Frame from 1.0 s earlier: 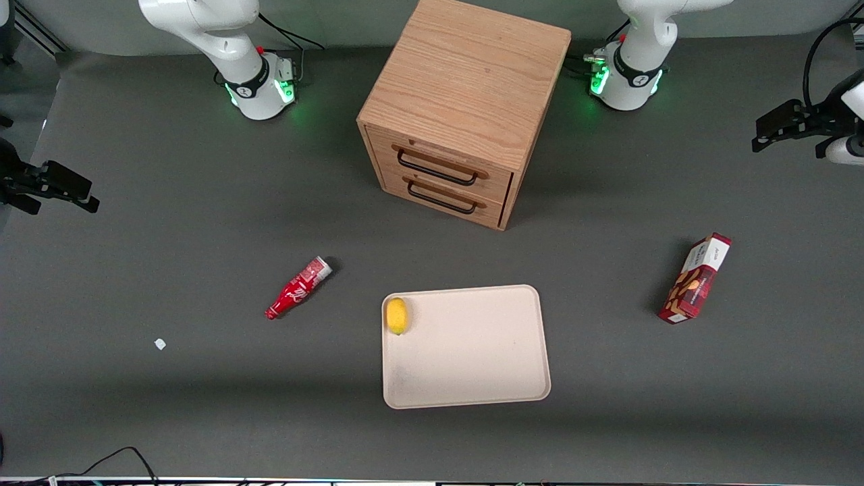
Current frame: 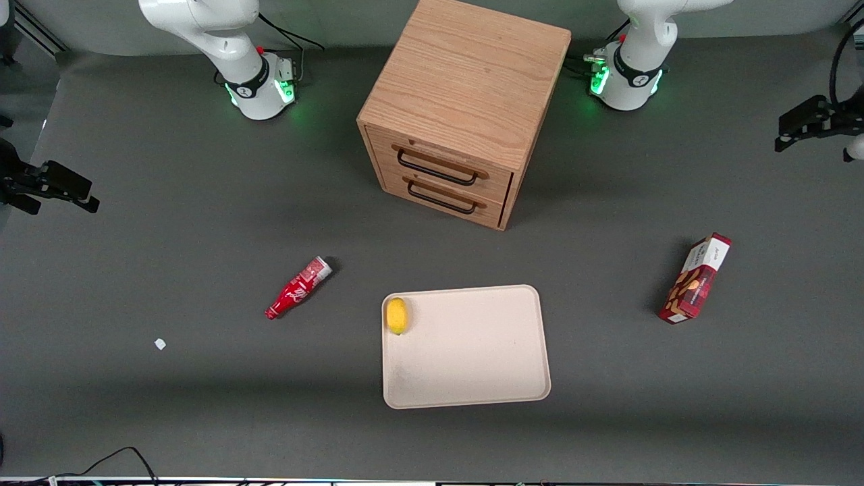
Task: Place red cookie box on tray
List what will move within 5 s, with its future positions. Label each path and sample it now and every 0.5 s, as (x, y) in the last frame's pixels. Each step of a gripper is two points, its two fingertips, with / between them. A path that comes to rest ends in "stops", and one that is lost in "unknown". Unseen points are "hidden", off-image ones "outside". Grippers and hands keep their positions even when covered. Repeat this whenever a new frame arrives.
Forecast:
red cookie box: (695, 278) (695, 278) (695, 278) (695, 278) (695, 278) (696, 279) (712, 276) (752, 256) (682, 273) (613, 290) (557, 315)
gripper: (777, 149)/(840, 158) (776, 203)/(825, 228) (716, 256)/(750, 280) (693, 264)/(725, 285) (686, 269)/(714, 287) (692, 278)/(699, 283) (708, 279)/(714, 283) (763, 243)/(772, 246) (684, 223)/(695, 224) (590, 279)/(599, 278) (551, 317)/(560, 316)

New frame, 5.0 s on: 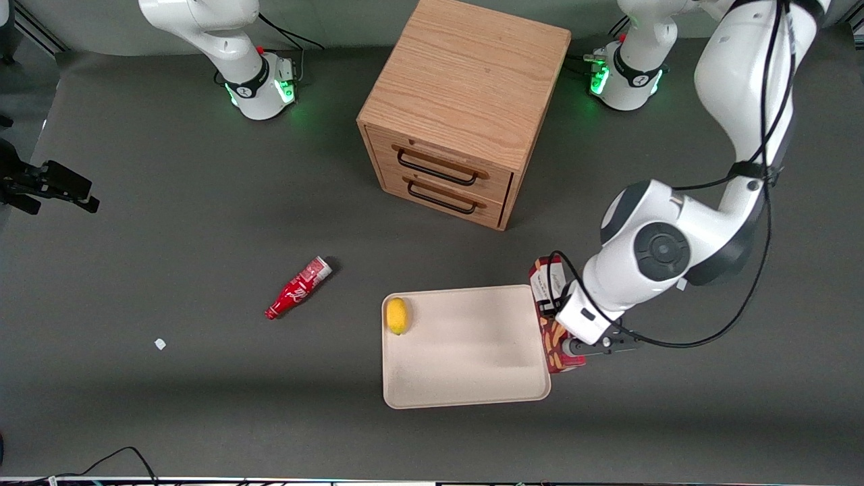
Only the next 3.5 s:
red cookie box: (558, 315) (539, 328) stops
gripper: (552, 316)/(560, 315) (532, 329)/(540, 329) (531, 333)/(539, 332) (521, 336)/(553, 332) (533, 321)/(575, 312) (682, 238)/(738, 232) (730, 167)/(787, 166) (749, 151)/(806, 148)

